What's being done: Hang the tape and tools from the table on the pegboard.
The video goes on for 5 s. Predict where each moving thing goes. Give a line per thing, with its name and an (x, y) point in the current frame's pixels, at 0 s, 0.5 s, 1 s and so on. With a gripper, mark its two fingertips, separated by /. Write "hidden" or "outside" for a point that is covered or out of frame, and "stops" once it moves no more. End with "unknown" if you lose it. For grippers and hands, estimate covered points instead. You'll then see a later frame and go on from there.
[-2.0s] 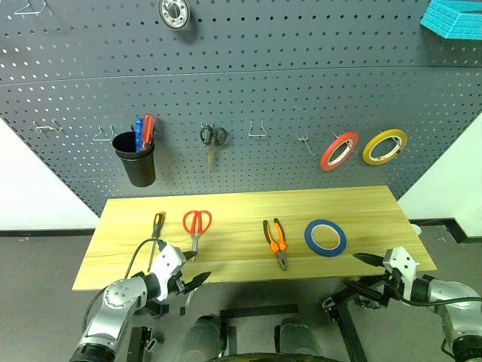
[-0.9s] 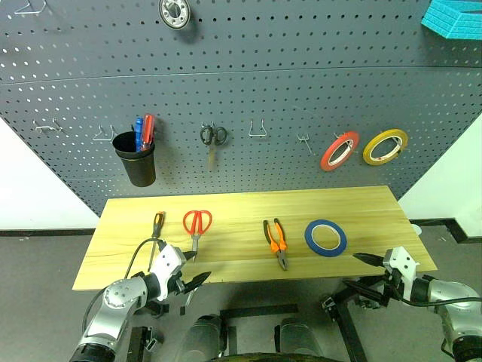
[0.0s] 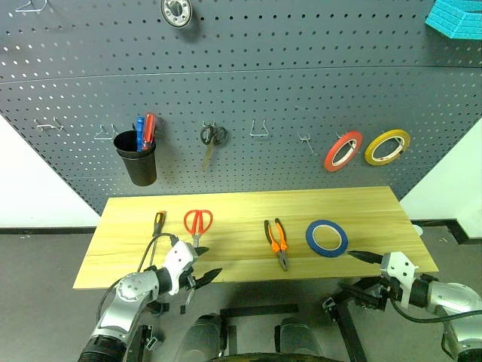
blue tape roll: (327, 238) (321, 236) (316, 233) (317, 231) (317, 230) (316, 228) (322, 206) (306, 152) (303, 149) (303, 150) (299, 147)
orange and black pliers: (277, 244) (272, 242) (268, 240) (269, 238) stops
red-handled scissors: (197, 232) (192, 232) (188, 231) (187, 229) (187, 228) stops
black and orange screwdriver: (157, 235) (151, 237) (146, 237) (145, 236) (145, 235) stops
left gripper: (209, 248)/(223, 268) (216, 247)/(229, 267) (222, 246)/(234, 268) (229, 245)/(241, 267) (235, 244)/(247, 267) (233, 246)/(245, 269) (224, 220)/(239, 241) (224, 189)/(242, 207) (224, 181)/(245, 199) (222, 183)/(242, 201) (213, 211)/(229, 230)
right gripper: (347, 253)/(337, 284) (298, 217)/(289, 240) (293, 213)/(283, 235) (300, 218)/(292, 242) (306, 224)/(302, 244) (305, 229)/(306, 236) (317, 219)/(316, 224) (303, 165)/(304, 170) (301, 163)/(303, 167) (297, 175)/(299, 195) (278, 191)/(281, 214)

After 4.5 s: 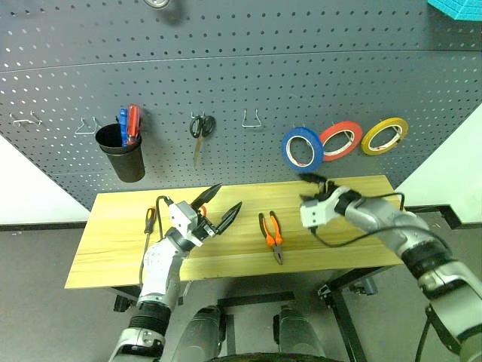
blue tape roll: (303, 150) (299, 147) (296, 144) (295, 143) (293, 142) (293, 141) stops
orange and black pliers: (273, 237) (271, 235) (269, 234) (268, 233) (266, 232) (249, 209) (235, 117) (242, 77) (239, 81) (242, 106) (239, 103)
red-handled scissors: (191, 225) (189, 225) (186, 224) (184, 224) (182, 225) (182, 224) (184, 223) stops
black and orange screwdriver: (148, 232) (146, 231) (143, 231) (141, 231) (138, 233) hidden hidden hidden hidden hidden (142, 228)
left gripper: (222, 183)/(242, 201) (213, 211)/(229, 230) (204, 239)/(215, 259) (207, 244)/(217, 265) (207, 242)/(218, 264) (176, 198)/(196, 213) (166, 161)/(192, 174) (177, 155)/(205, 168) (183, 158)/(209, 173) (178, 161)/(205, 173) (173, 192)/(197, 199)
right gripper: (297, 175)/(299, 195) (278, 191)/(281, 214) (259, 208)/(263, 232) (254, 211)/(257, 235) (254, 213)/(259, 233) (248, 206)/(245, 217) (246, 108)/(227, 129) (256, 65)/(231, 85) (250, 71)/(226, 90) (249, 75)/(221, 111) (260, 139)/(236, 180)

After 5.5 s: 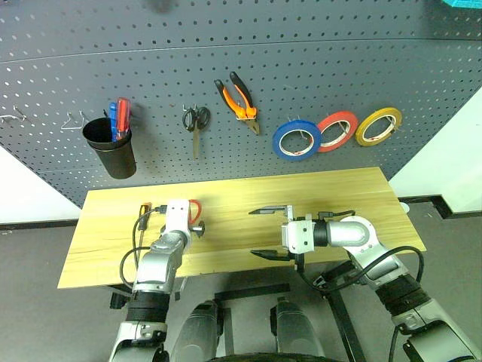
blue tape roll: (297, 140) (297, 140) (297, 140) (297, 141) (297, 141) (307, 143) (304, 142) stops
orange and black pliers: (239, 103) (240, 103) (240, 103) (240, 104) (240, 104) (251, 104) (248, 104) stops
red-handled scissors: (185, 221) (185, 221) (185, 221) (183, 220) (172, 207) (159, 163) (175, 149) (188, 139) (189, 138) (192, 137) (195, 137)
left gripper: (167, 223)/(201, 223) (166, 228)/(193, 228) (169, 229)/(190, 229) (178, 228)/(184, 228) (168, 218)/(172, 218) (160, 175)/(164, 176) (171, 161)/(176, 162) (163, 168)/(184, 172) (134, 211)/(162, 212) (132, 223)/(155, 223) (144, 221)/(149, 221)
right gripper: (249, 213)/(250, 251) (261, 228)/(266, 265) (265, 229)/(270, 265) (266, 227)/(270, 262) (264, 191)/(255, 228) (266, 155)/(251, 191) (267, 157)/(251, 193) (267, 165)/(253, 202) (269, 195)/(258, 232) (272, 208)/(263, 244) (275, 207)/(266, 244)

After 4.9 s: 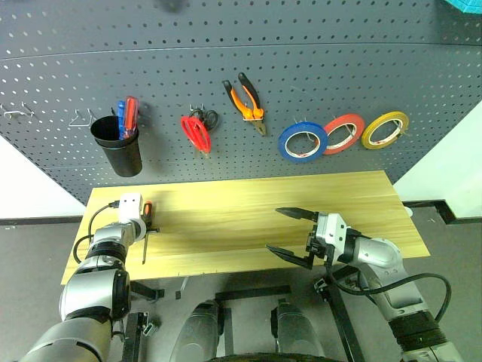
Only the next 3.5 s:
blue tape roll: (304, 142) (297, 140) (306, 143) (302, 142) (297, 141) (296, 142) (296, 147) (294, 150)
orange and black pliers: (247, 104) (239, 104) (249, 104) (246, 104) (240, 104) (240, 107) (241, 113) (240, 118)
red-handled scissors: (197, 137) (186, 140) (196, 140) (196, 138) (191, 137) (192, 138) (195, 143) (194, 146)
black and orange screwdriver: (147, 226) (144, 216) (102, 115) (58, 62) (95, 115) (115, 141) (123, 148) (125, 151)
left gripper: (144, 224)/(149, 224) (143, 210)/(149, 211) (102, 114)/(112, 117) (47, 53)/(67, 54) (56, 77)/(87, 81) (123, 157)/(149, 168) (169, 226)/(189, 237) (172, 238)/(193, 247)
right gripper: (275, 209)/(266, 245) (276, 200)/(267, 238) (273, 146)/(261, 183) (273, 149)/(261, 186) (278, 159)/(266, 194) (291, 191)/(278, 221) (320, 221)/(302, 242) (335, 228)/(314, 245)

